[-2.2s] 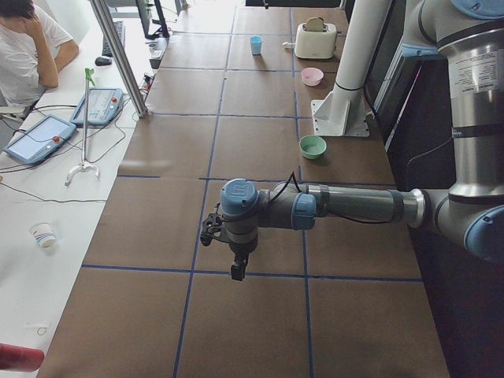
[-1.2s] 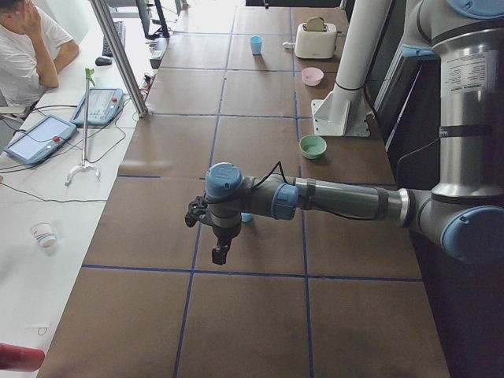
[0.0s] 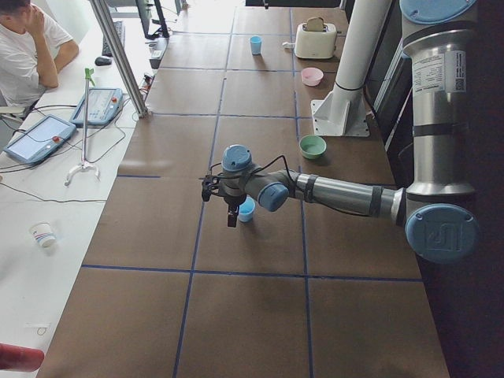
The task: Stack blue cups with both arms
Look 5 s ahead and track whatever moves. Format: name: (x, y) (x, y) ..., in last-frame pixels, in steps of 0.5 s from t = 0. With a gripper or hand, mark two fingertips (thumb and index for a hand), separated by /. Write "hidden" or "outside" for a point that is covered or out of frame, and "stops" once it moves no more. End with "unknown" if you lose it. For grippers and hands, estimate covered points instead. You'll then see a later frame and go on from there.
light blue cup: (246, 209) (246, 209) (243, 199) (240, 183) (237, 164) (242, 129) (247, 109) (251, 109) stops
person's hand: (24, 16)/(29, 6) (24, 17)/(27, 8) (24, 17)/(27, 9) (24, 17)/(27, 9) (24, 18)/(27, 9) (24, 20)/(27, 10) (20, 24)/(23, 14) (16, 27)/(17, 19) (17, 24)/(19, 16) (25, 20)/(28, 10) (31, 20)/(36, 11)
robot's left gripper: (234, 225)/(237, 203) (243, 225)/(245, 205) (247, 225)/(248, 212) (246, 212)/(246, 211) (235, 169)/(235, 168) (241, 125)/(240, 124) (250, 113)/(250, 112) (253, 112)/(253, 112) (254, 115)/(254, 107) (248, 116)/(247, 102) (229, 142)/(234, 127)

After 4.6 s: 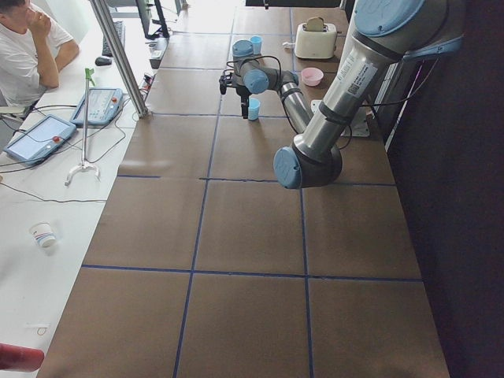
person's hand: (26, 20)/(29, 9) (33, 20)/(37, 11) (34, 20)/(38, 12) (24, 19)/(24, 11) stops
robot's left gripper: (246, 118)/(246, 104) (224, 151)/(231, 134) (209, 216)/(220, 194) (238, 273)/(245, 244) (249, 274)/(254, 244) stops
robot's right gripper: (270, 14)/(269, 9) (268, 14)/(266, 8) (265, 13)/(263, 8) (263, 13)/(261, 7) (260, 21)/(260, 15) (258, 35)/(258, 29) (259, 40)/(259, 34) (261, 44)/(260, 38) (260, 49)/(260, 44) (259, 49)/(259, 48) (257, 48)/(257, 48)

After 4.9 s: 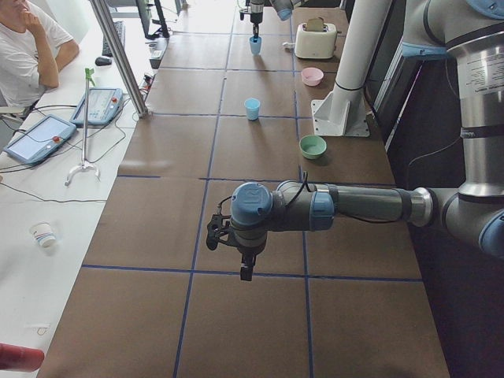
light blue cup: (256, 45) (246, 53) (240, 63) (246, 76) (251, 90) (252, 96) (252, 101) (252, 105) stops
person's hand: (21, 19)/(22, 10) (22, 19)/(23, 10) (21, 21)/(21, 11) (17, 23)/(16, 14) (14, 26)/(10, 18) (13, 26)/(11, 19) stops
robot's right gripper: (259, 48)/(259, 48) (248, 53)/(248, 53) (245, 69)/(245, 69) (254, 87)/(255, 87) (258, 94)/(258, 93) (257, 97)/(258, 95) (251, 95)/(256, 87) (236, 70)/(239, 62) (239, 41)/(238, 34) (260, 16)/(257, 10) (272, 12)/(270, 6)

